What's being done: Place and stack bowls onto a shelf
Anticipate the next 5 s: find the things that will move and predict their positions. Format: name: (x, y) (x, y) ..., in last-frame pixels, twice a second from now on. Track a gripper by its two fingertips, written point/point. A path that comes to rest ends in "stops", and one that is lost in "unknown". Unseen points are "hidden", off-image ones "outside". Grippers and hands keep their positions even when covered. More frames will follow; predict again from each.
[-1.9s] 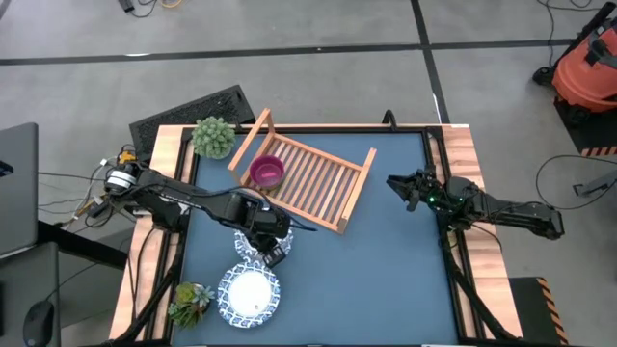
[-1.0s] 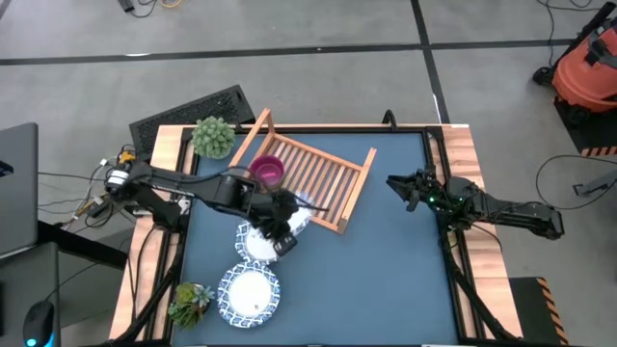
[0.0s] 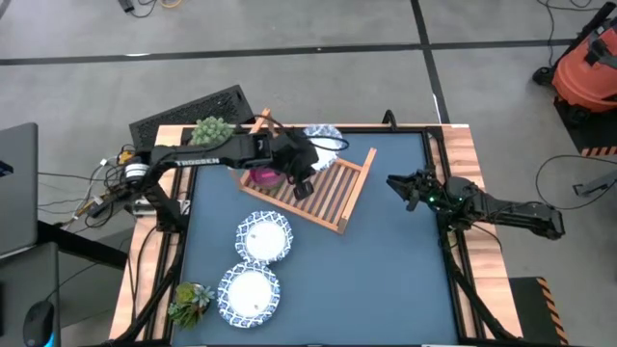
blue patterned white bowl: (319, 148) (323, 154) (323, 168) (323, 179) (321, 185) stops
robot's left gripper: (316, 172)/(316, 172) (318, 178)/(318, 178) (319, 188)/(319, 188) (315, 201)/(315, 201) (312, 205)/(312, 205) (313, 210)/(313, 210) (318, 203)/(317, 211) (297, 203)/(296, 214) (275, 209)/(279, 220) (238, 222)/(247, 229) (237, 231)/(246, 237)
robot's right gripper: (388, 181)/(389, 178) (387, 181)/(389, 178) (386, 182)/(388, 179) (385, 183)/(388, 179) (397, 178)/(395, 172) (400, 186)/(400, 179) stops

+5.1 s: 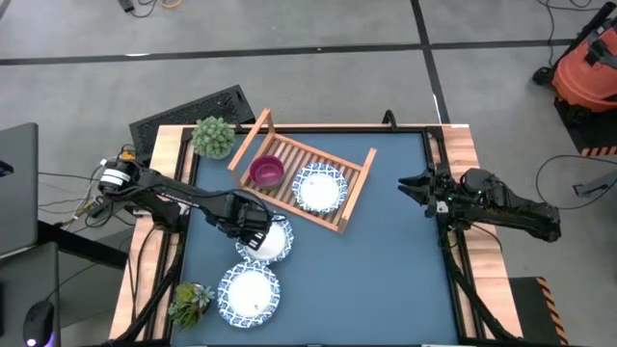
blue patterned white bowl: (264, 238) (266, 241) (274, 243) (291, 233) (306, 198) (317, 167) (319, 173) (321, 179) (323, 181) (322, 184) (321, 187)
robot's left gripper: (237, 233)/(245, 238) (243, 237)/(245, 238) (252, 238)/(252, 238) (270, 230)/(270, 230) (288, 192)/(288, 192) (292, 166)/(292, 166) (299, 173)/(299, 173) (300, 181)/(300, 181) (303, 183)/(303, 183) (303, 180)/(307, 180) (297, 180)/(304, 182)

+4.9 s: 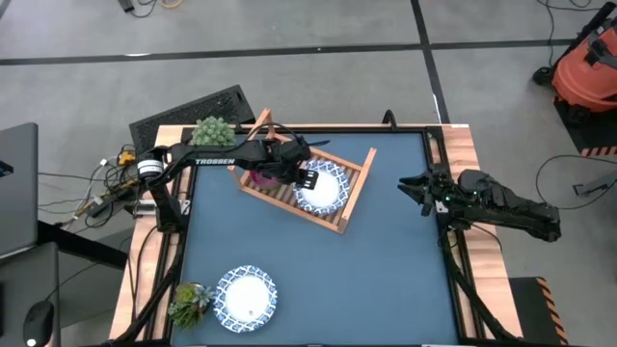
robot's left gripper: (299, 180)/(306, 182) (297, 190)/(304, 193) (286, 231)/(290, 238) (260, 257)/(263, 266) (238, 271)/(244, 279) (229, 274)/(235, 281) (235, 277)/(239, 284) (237, 271)/(239, 275) (228, 265)/(236, 278) stops

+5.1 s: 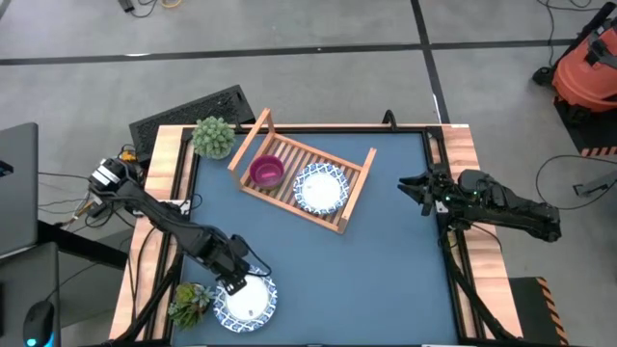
blue patterned white bowl: (245, 298) (245, 298) (247, 300) (259, 286) (273, 267) (287, 247) (302, 227) (305, 207) (314, 181) (317, 166) (321, 175)
blue patterned white bowl: (245, 300) (245, 300) (247, 302) (259, 290) (270, 280) (280, 272) (290, 263) stops
robot's left gripper: (229, 266)/(235, 277) (229, 270)/(234, 277) (234, 274)/(235, 275) (243, 264)/(243, 264) (267, 245)/(267, 245) (283, 232)/(283, 232) (281, 214)/(281, 214) (283, 197)/(283, 197) (292, 176)/(292, 176) (293, 163)/(293, 163) (301, 173)/(301, 173)

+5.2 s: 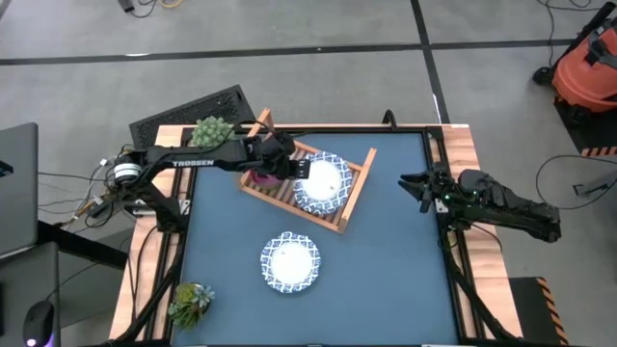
blue patterned white bowl: (290, 263) (290, 263) (290, 263) (290, 263) (290, 263) (290, 263) (290, 263) (289, 263) (289, 260) (306, 229) (312, 210)
robot's left gripper: (301, 173)/(301, 173) (304, 179)/(304, 179) (302, 178)/(304, 179) (290, 181)/(299, 183) (278, 200)/(286, 207) (270, 226)/(276, 235) (272, 234)/(278, 243) (274, 240)/(275, 241) (272, 243)/(272, 243) (285, 217)/(285, 217) (291, 183)/(291, 183)

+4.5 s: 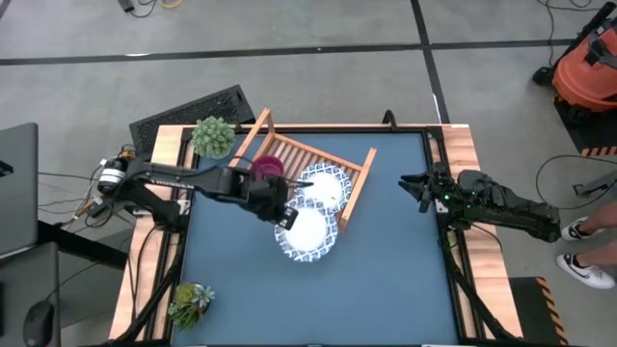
blue patterned white bowl: (306, 229) (312, 210) (319, 190) (323, 179) (323, 182) (322, 185) stops
robot's left gripper: (285, 217)/(285, 217) (291, 183)/(291, 183) (301, 172)/(301, 172) (302, 173)/(302, 173) (305, 178)/(305, 178) (304, 178)/(305, 178) (297, 172)/(304, 175) (303, 165)/(311, 169) (303, 144)/(309, 152) (303, 141)/(303, 153) (266, 164)/(266, 174)
robot's right gripper: (399, 183)/(402, 177) (399, 183)/(402, 177) (399, 182)/(402, 177) (399, 181)/(402, 176) (399, 181)/(402, 176) (399, 181)/(402, 176) (399, 181)/(402, 176) (400, 178)/(402, 173) (403, 172)/(404, 168) (415, 189)/(411, 179) (415, 189)/(411, 179)

